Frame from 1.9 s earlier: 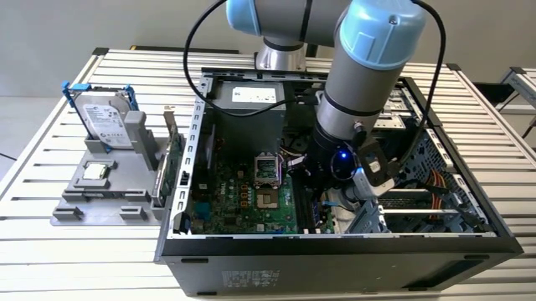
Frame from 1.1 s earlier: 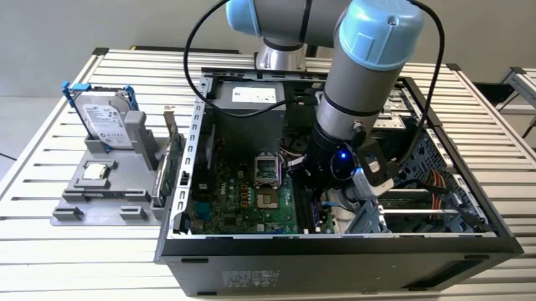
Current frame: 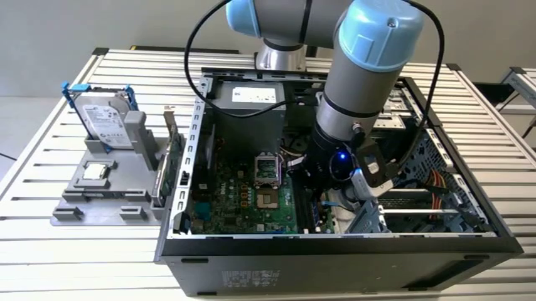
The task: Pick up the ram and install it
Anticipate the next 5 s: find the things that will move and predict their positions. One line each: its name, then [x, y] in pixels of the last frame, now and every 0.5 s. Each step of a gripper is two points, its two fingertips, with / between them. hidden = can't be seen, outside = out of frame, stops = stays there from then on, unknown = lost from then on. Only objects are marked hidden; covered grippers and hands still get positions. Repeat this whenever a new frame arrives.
gripper: [313, 198]/[313, 198] [313, 198]/[313, 198] [312, 198]/[312, 198] [312, 198]/[312, 198] [337, 195]/[291, 193] [339, 191]/[292, 189] [340, 188]/[293, 186] [341, 185]/[293, 183] [325, 186]/[308, 185] [316, 187]/[316, 187] [316, 186]/[316, 186]

